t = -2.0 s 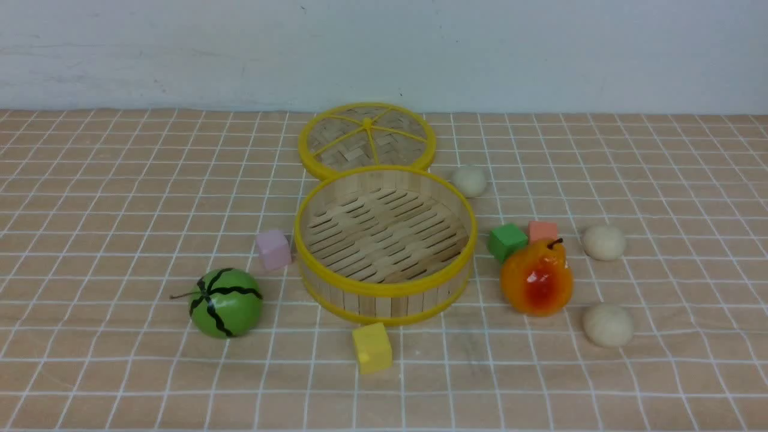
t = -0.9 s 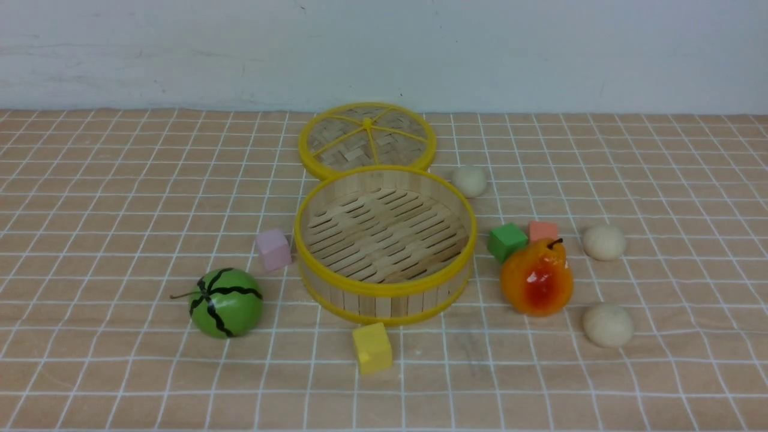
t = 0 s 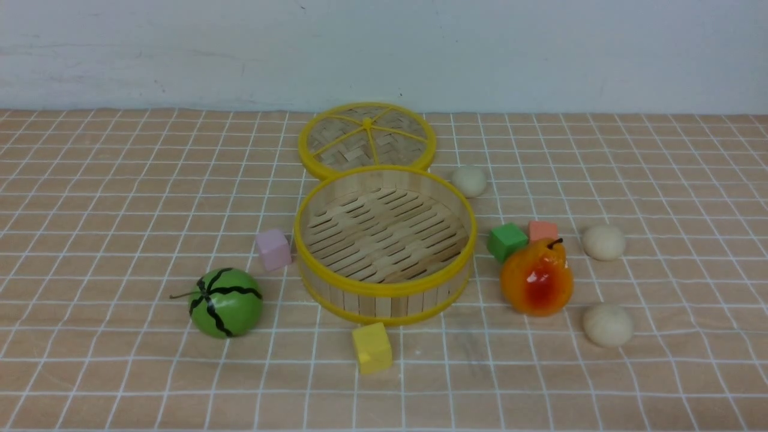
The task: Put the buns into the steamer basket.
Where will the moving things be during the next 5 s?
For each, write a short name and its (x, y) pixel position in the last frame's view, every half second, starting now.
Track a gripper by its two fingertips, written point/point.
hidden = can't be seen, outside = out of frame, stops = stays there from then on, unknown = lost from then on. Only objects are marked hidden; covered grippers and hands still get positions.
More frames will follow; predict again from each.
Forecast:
white bun: (608, 325) (608, 325) (608, 325) (608, 325) (608, 325) (608, 325) (608, 325) (608, 325) (608, 325) (610, 320) (617, 291)
robot's right gripper: outside outside outside (700, 296)/(729, 296) (609, 303)/(634, 300) (597, 306)/(620, 302) (601, 305)/(617, 302) (614, 302)/(614, 302) (622, 282)/(625, 282) (594, 307)/(620, 304) (610, 312)/(612, 312)

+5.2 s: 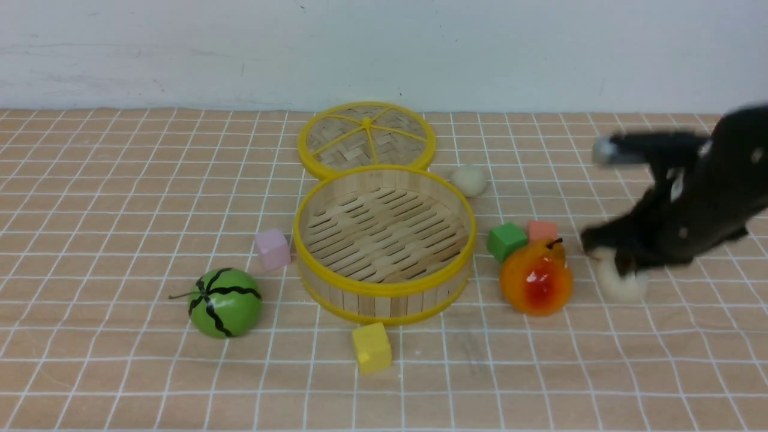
white bun: (620, 280) (479, 268) (392, 262) (388, 264) stops
white bun: (604, 242) (604, 242) (604, 242) (604, 242) (604, 242) (604, 242) (604, 242) (590, 215) (516, 200) (435, 242) (434, 246)
robot's right gripper: (620, 266)/(623, 266) (440, 173)/(442, 172) (391, 257)/(397, 256) (381, 201)/(424, 193) (537, 144)/(580, 140) (607, 196)/(639, 197) (602, 224)/(628, 225) (613, 230)/(615, 230) (506, 159)/(508, 159) (438, 235)/(445, 236) (437, 157)/(469, 153)

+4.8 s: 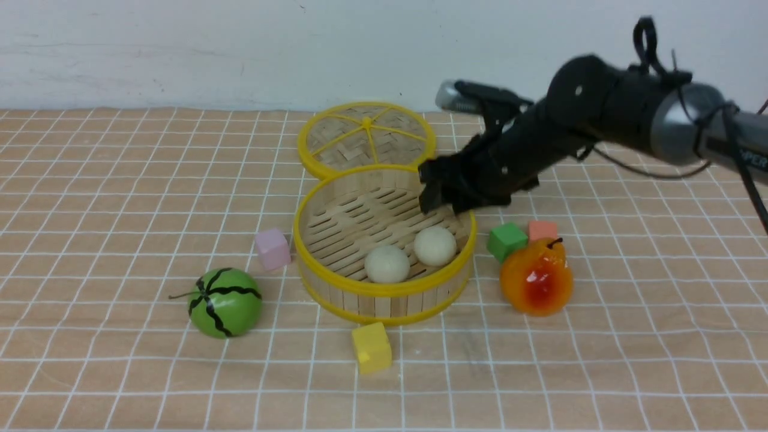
white bun: hidden (469, 181) (469, 181) (469, 181) (469, 181) (469, 181) (468, 120) (379, 196) (377, 208) (376, 216) (376, 216)
robot's right gripper: (424, 210)/(454, 211) (470, 128)/(497, 122) (475, 153)/(495, 155) (477, 146)/(496, 150) (466, 163)/(485, 167) (470, 170)/(476, 171) (475, 105)/(476, 105) (383, 174)/(386, 174) (371, 194)/(401, 197) (488, 99)/(529, 93) (744, 31)/(744, 31)

